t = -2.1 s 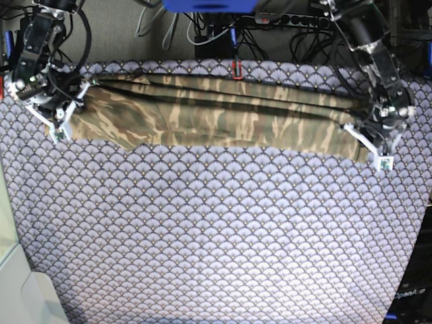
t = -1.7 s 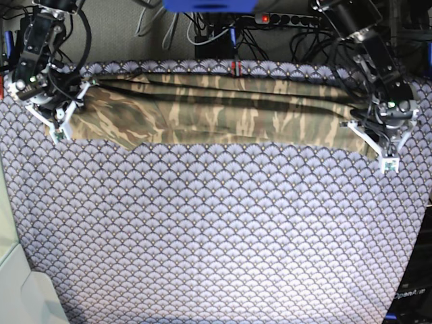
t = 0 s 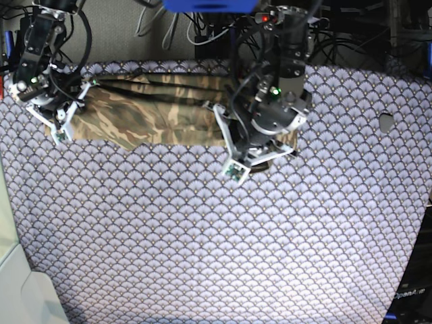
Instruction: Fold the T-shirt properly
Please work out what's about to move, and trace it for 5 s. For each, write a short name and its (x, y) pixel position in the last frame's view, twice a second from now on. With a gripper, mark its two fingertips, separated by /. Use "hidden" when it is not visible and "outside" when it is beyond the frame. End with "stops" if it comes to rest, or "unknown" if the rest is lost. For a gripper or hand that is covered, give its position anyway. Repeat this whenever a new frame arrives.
camouflage T-shirt: (175, 113) (169, 113) (165, 112) stops
robot's left gripper: (232, 148)/(229, 147) (203, 135)/(201, 134) (173, 128)/(171, 127) (179, 136)/(165, 125) (154, 147)/(136, 135) (210, 170)/(192, 164) (202, 138)/(201, 138) (156, 122)/(156, 122) (252, 139)/(252, 139) stops
robot's right gripper: (87, 102)/(75, 106) (87, 102)/(75, 106) (87, 102)/(75, 106) (87, 102)/(75, 106) (87, 102)/(75, 106) (87, 102)/(75, 106) (90, 102)/(79, 107) (91, 102)/(79, 107) (90, 103)/(79, 108) (85, 103)/(69, 109) (54, 119)/(30, 121)

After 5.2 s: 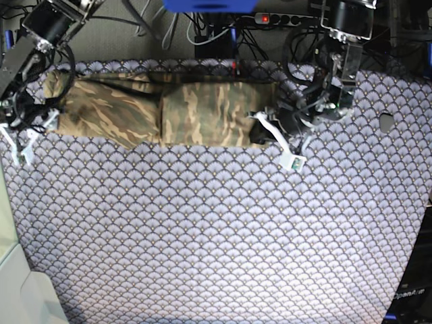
camouflage T-shirt: (165, 112) (165, 112) (165, 112) (165, 112) (166, 112) (168, 112) (172, 115) (182, 120) (189, 122) (206, 122) (215, 122)
robot's left gripper: (253, 138)/(253, 138) (254, 139)/(254, 139) (254, 139)/(254, 139) (254, 139)/(254, 139) (255, 141)/(255, 141) (255, 141)/(255, 141) (253, 153)/(253, 153) (290, 142)/(290, 142) (284, 127)/(284, 127) (276, 131)/(276, 131) (277, 131)/(277, 131)
robot's right gripper: (56, 120)/(33, 121) (65, 110)/(45, 109) (73, 114)/(54, 113) (78, 113)/(59, 112) (83, 111)/(65, 110) (90, 108)/(83, 108) (85, 118)/(82, 118) (105, 137)/(101, 138) (110, 136)/(106, 137) (148, 140)/(144, 143) (186, 125)/(182, 128)

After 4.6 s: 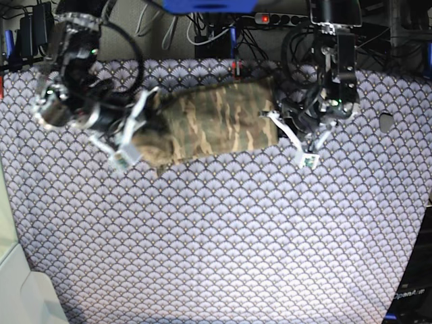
camouflage T-shirt: (210, 122) (216, 122) (221, 122) (225, 123) (226, 122) (228, 118) (227, 118) (225, 119) (223, 121) (215, 127) (213, 129)
robot's left gripper: (276, 132)/(276, 132) (277, 131)/(277, 131) (279, 127)/(279, 127) (279, 128)/(279, 128) (280, 133)/(280, 133) (281, 127)/(281, 127) (347, 111)/(347, 111) (306, 104)/(306, 104) (282, 102)/(281, 102) (265, 120)/(265, 120) (239, 158)/(238, 158)
robot's right gripper: (163, 129)/(159, 131) (187, 129)/(183, 132) (185, 147)/(182, 150) (229, 127)/(226, 131) (242, 117)/(231, 131) (275, 116)/(258, 143) (246, 131)/(227, 154) (199, 151)/(196, 153) (163, 145)/(162, 146) (167, 127)/(166, 128) (183, 104)/(182, 105)

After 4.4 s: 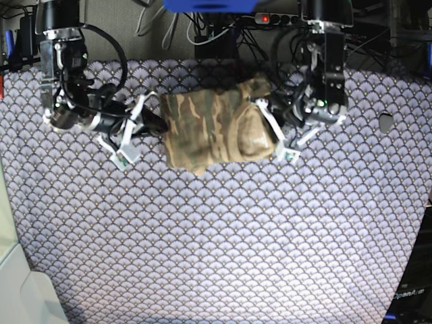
camouflage T-shirt: (216, 127) (213, 129) (210, 130) (208, 132) (208, 132) (206, 134) (203, 137) (200, 140) (196, 144) (191, 148) (189, 151)
robot's left gripper: (268, 114)/(268, 114) (241, 151)/(241, 151) (284, 175)/(284, 175) (310, 119)/(310, 119) (268, 111)/(268, 111) (245, 133)/(245, 133) (239, 145)/(239, 145) (244, 151)/(244, 151) (231, 167)/(231, 167) (224, 181)/(224, 181) (222, 186)/(222, 186)
robot's right gripper: (165, 130)/(164, 130) (182, 108)/(181, 109) (170, 111)/(170, 112) (173, 150)/(172, 151) (226, 156)/(226, 157) (222, 162)/(221, 162) (189, 161)/(189, 162) (187, 166)/(186, 167) (204, 129)/(203, 130) (194, 120)/(194, 121) (194, 120)/(194, 120)

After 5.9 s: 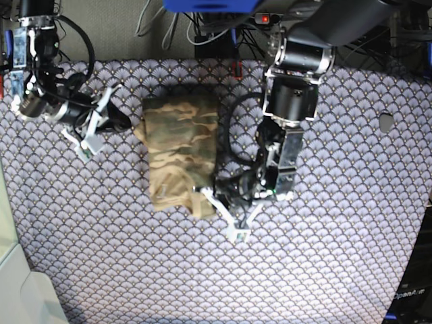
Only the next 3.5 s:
robot's left gripper: (208, 200)/(208, 200) (282, 173)/(282, 173) (309, 99)/(309, 99) (307, 47)/(306, 47) (293, 4)/(292, 4) (300, 7)/(300, 7) (296, 7)/(296, 7) (294, 10)/(293, 10)
robot's right gripper: (129, 127)/(128, 127) (109, 103)/(108, 104) (85, 63)/(84, 64) (82, 31)/(81, 31) outside outside outside (139, 0)/(138, 0)

